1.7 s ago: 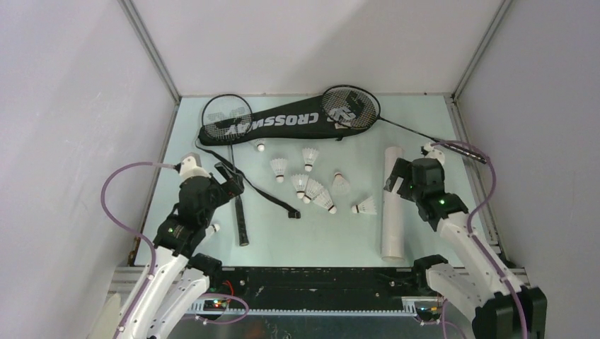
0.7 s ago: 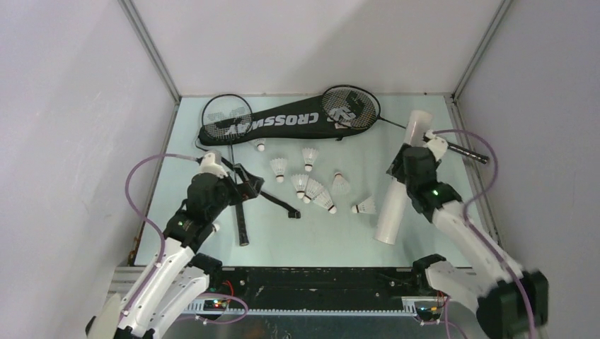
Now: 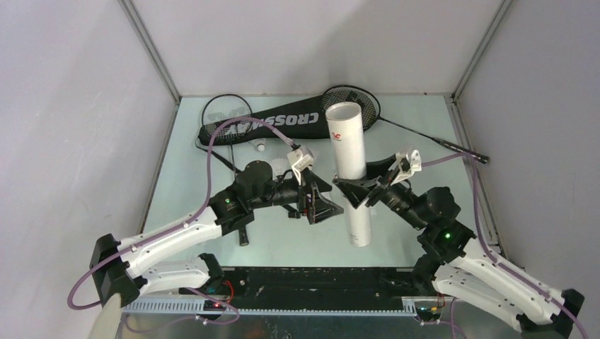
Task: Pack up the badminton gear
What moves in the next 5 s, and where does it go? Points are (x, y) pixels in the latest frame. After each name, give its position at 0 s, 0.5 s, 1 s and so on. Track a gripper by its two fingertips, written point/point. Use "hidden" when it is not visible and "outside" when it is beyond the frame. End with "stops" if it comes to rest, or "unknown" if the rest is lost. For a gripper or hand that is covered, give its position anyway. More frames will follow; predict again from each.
white shuttlecock tube: (352, 173) (333, 171) (327, 175) (327, 179) (325, 183) (320, 185) (313, 188) (309, 185) (307, 183) (307, 185) (307, 190)
clear plastic tube lid: (343, 111) (331, 112) (330, 120) (338, 136) (347, 157) (348, 170) (343, 180) (339, 176) (337, 174) (338, 177) (339, 182)
robot's left gripper: (332, 188)/(343, 208) (334, 187)/(345, 209) (329, 188)/(334, 209) (329, 193)/(333, 210) (317, 187)/(323, 205) (302, 189)/(307, 206) (288, 187)/(295, 202) (279, 183)/(287, 197) (276, 182)/(285, 195) (279, 185)/(287, 199) (280, 188)/(287, 202)
robot's right gripper: (334, 177)/(346, 164) (313, 168)/(331, 157) (307, 180)/(324, 167) (309, 190)/(325, 174) (316, 209)/(336, 183) (346, 227)/(359, 198) (366, 225)/(380, 198) (369, 231)/(382, 201) (345, 225)/(360, 196) (333, 214)/(349, 187) (328, 195)/(330, 192)

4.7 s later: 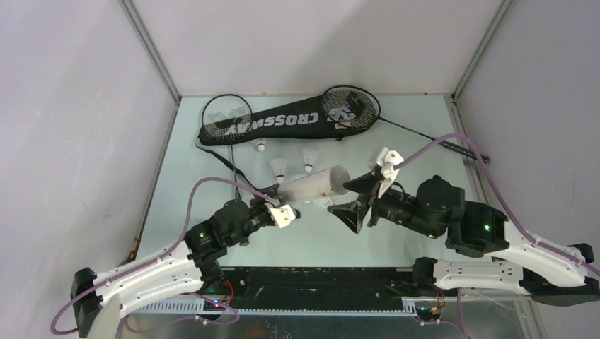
white shuttlecock tube: (307, 187) (306, 192) (307, 190) (302, 182) (296, 174) (298, 175) (305, 182) (310, 187) (309, 190) (309, 192) (307, 197)
clear plastic tube lid: (339, 180) (339, 184) (381, 189) hidden (395, 207) stops
white shuttlecock: hidden hidden (365, 206) (365, 206) (365, 206) (365, 202) (365, 181) (349, 174) (363, 170) (349, 178) hidden
robot's left gripper: (280, 186)/(288, 201) (281, 188)/(288, 203) (279, 188)/(287, 202) (275, 182)/(285, 196) (272, 180)/(283, 193) (272, 180)/(283, 193) (278, 189)/(286, 203) (279, 192)/(286, 207) (279, 193)/(286, 208) (280, 194)/(287, 209) (282, 200)/(288, 215)
robot's right gripper: (326, 206)/(340, 185) (331, 195)/(331, 195) (383, 187)/(383, 187) (390, 182)/(390, 182) (378, 190)/(400, 198) (364, 203)/(369, 204) (370, 178)/(370, 178) (345, 183)/(345, 183) (363, 176)/(363, 176) (348, 182)/(348, 182) (325, 194)/(325, 194)

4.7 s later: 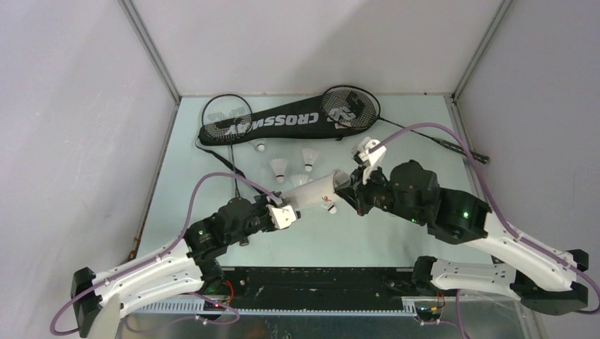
white shuttlecock tube: (308, 194) (306, 200) (304, 199) (302, 198) (300, 198) (301, 198) (304, 198) (306, 200) (307, 203) (306, 206) (304, 207)
white shuttlecock: (340, 183) (340, 183) (340, 183) hidden hidden hidden hidden (361, 196) (349, 208) (340, 205) hidden
robot's right gripper: (335, 189)/(335, 189) (316, 200)/(317, 199) (365, 180)/(389, 164) (343, 193)/(363, 174) (336, 197)/(343, 174) (341, 183)/(342, 179) (356, 163)/(356, 163) (366, 202)/(366, 202) (349, 209)/(349, 209) (339, 204)/(339, 204) (327, 205)/(328, 203)

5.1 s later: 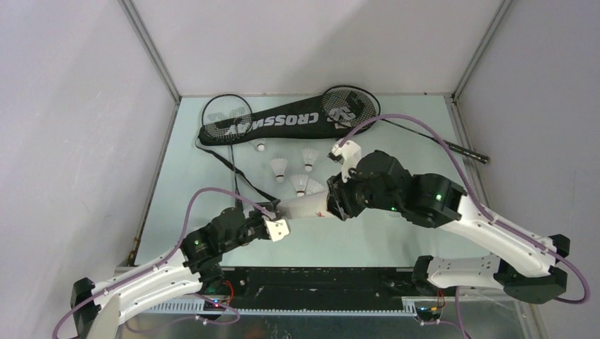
white shuttlecock tube: (303, 207) (301, 200) (271, 174) (249, 155) (242, 160) (270, 170) (287, 180) (294, 192) (297, 204) (295, 203) (275, 181)
white shuttlecock: (309, 158) (309, 158) (309, 158) (309, 158) (313, 162) (325, 136) (322, 141) (318, 165) hidden (316, 186) (308, 178)
robot's left gripper: (281, 203)/(286, 218) (278, 197)/(285, 212) (246, 173)/(262, 180) (241, 176)/(257, 180) (235, 177)/(252, 180) (255, 186)/(270, 193) (276, 195)/(287, 208) (281, 199)/(290, 213) (285, 205)/(292, 221) (282, 201)/(289, 216) (270, 187)/(281, 199)
robot's right gripper: (324, 205)/(333, 197) (358, 181)/(380, 159) (321, 146)/(339, 137) (303, 147)/(313, 140) (305, 156)/(305, 156) (323, 127)/(323, 127) (333, 137)/(333, 137) (314, 167)/(314, 167) (307, 200)/(307, 200) (312, 197)/(326, 175) (344, 168)/(368, 145)

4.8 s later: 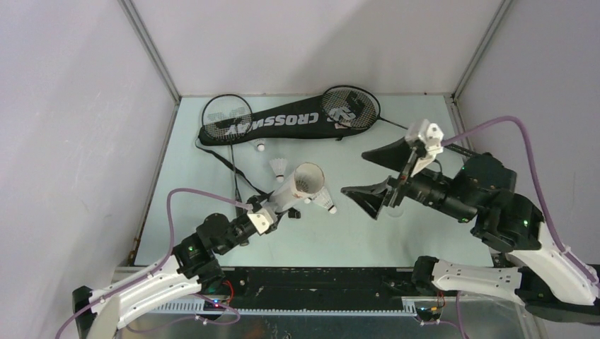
white shuttlecock tube: (290, 192) (243, 158) (224, 156) (216, 156) (255, 162) (293, 173) (304, 183) (300, 187) (281, 178) (250, 168) (236, 170)
white shuttlecock: (279, 169) (279, 169) (279, 169) (279, 173) (309, 147) (332, 138) (328, 157) (319, 168) (294, 155) (249, 132) (230, 127)
robot's left gripper: (278, 194)/(287, 208) (240, 174)/(257, 178) (218, 177)/(235, 176) (218, 180)/(235, 179) (233, 180)/(249, 182) (275, 190)/(285, 202) (279, 191)/(289, 204) (277, 195)/(286, 208) (274, 188)/(285, 201) (239, 177)/(255, 182) (234, 185)/(250, 188)
robot's right gripper: (338, 185)/(357, 154) (314, 167)/(335, 153) (271, 158)/(281, 143) (274, 169)/(277, 163) (289, 158)/(289, 158) (352, 137)/(352, 137) (331, 168)/(331, 168) (307, 181)/(310, 174) (333, 166)/(350, 136) (297, 157)/(311, 141) (293, 178)/(301, 169)

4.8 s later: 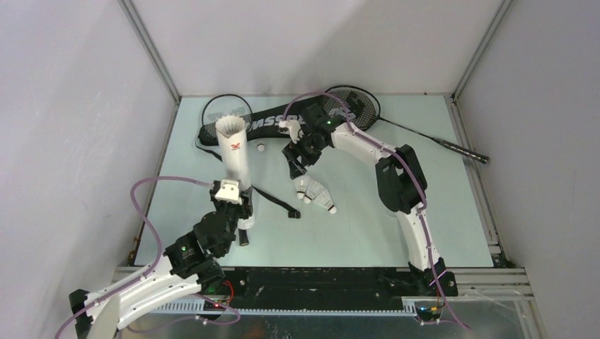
white shuttlecock tube: (237, 169) (235, 171) (233, 171) (244, 174) (289, 181) (302, 192) (293, 192) (274, 181) (255, 170) (247, 166) (256, 168)
white shuttlecock: (231, 126) (227, 128) (225, 128) (241, 129) (302, 154) hidden hidden hidden hidden hidden hidden
white shuttlecock: (300, 185) (300, 185) (301, 186) (303, 174) (327, 148) (328, 163) (309, 169) (281, 157) (252, 145) (243, 140) (257, 142)
white shuttlecock: (313, 190) (313, 190) (313, 190) (314, 191) (314, 191) hidden hidden hidden (314, 191) (314, 191) (317, 174)
robot's left gripper: (234, 184)/(250, 187) (233, 185)/(249, 188) (232, 187)/(249, 189) (238, 187)/(254, 191) (275, 195)/(286, 207) (286, 199)/(294, 213) (288, 203)/(295, 218) (280, 195)/(290, 208) (256, 181)/(271, 189) (245, 179)/(261, 184) (246, 180)/(262, 184)
robot's right gripper: (292, 177)/(302, 165) (292, 180)/(297, 173) (292, 183)/(297, 177) (296, 177)/(296, 177) (331, 147)/(331, 147) (318, 174)/(318, 174) (310, 190)/(312, 185) (332, 183)/(349, 151) (319, 168)/(339, 153) (305, 183)/(321, 174) (310, 184)/(310, 184)

